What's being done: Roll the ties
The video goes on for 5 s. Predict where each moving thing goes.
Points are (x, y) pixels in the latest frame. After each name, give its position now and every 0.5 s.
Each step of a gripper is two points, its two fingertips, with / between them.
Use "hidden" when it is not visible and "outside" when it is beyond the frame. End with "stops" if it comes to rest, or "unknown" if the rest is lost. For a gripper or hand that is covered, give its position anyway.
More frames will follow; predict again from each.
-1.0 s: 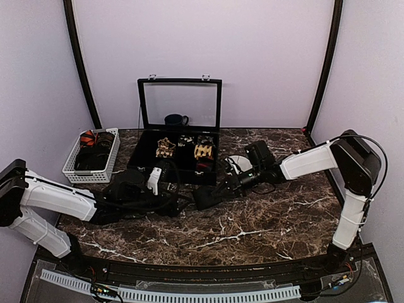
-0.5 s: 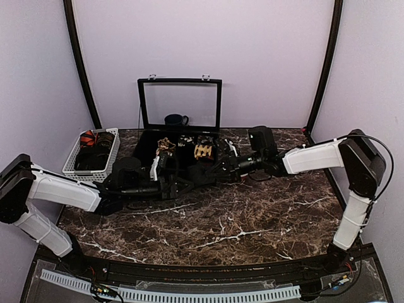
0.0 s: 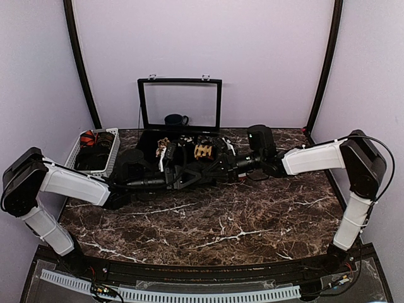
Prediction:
rolled black tie: (198, 173) (197, 172) (194, 172) (178, 156) (162, 135) (165, 130) (177, 142) (181, 154) (181, 160) stops
left gripper: (201, 177)/(195, 169) (200, 176)/(195, 169) (198, 176)/(193, 169) (183, 158)/(180, 152) (167, 137)/(166, 131) (166, 134)/(170, 128) (174, 147)/(183, 142) (176, 158)/(187, 154) (175, 159)/(189, 156) (173, 160)/(188, 159) (175, 167)/(187, 166)
right gripper: (203, 170)/(207, 176) (202, 169)/(206, 176) (200, 165)/(207, 176) (209, 149)/(218, 160) (231, 136)/(241, 148) (242, 136)/(254, 149) (244, 142)/(256, 155) (245, 145)/(256, 159) (245, 146)/(255, 161) stops

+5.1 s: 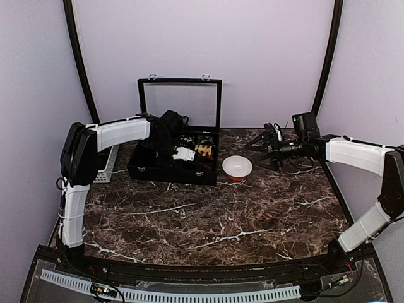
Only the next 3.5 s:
left gripper: (175, 167)/(187, 167) (175, 167)/(187, 166) (174, 165)/(187, 165) (177, 158)/(192, 154) (180, 153)/(196, 146) (184, 163)/(191, 160) (185, 149)/(190, 145) (170, 93)/(165, 90)
right gripper: (244, 147)/(255, 163) (244, 148)/(255, 163) (244, 148)/(255, 163) (245, 147)/(255, 163) (245, 148)/(255, 164) (245, 147)/(256, 163) (251, 138)/(262, 154) (275, 100)/(286, 114)

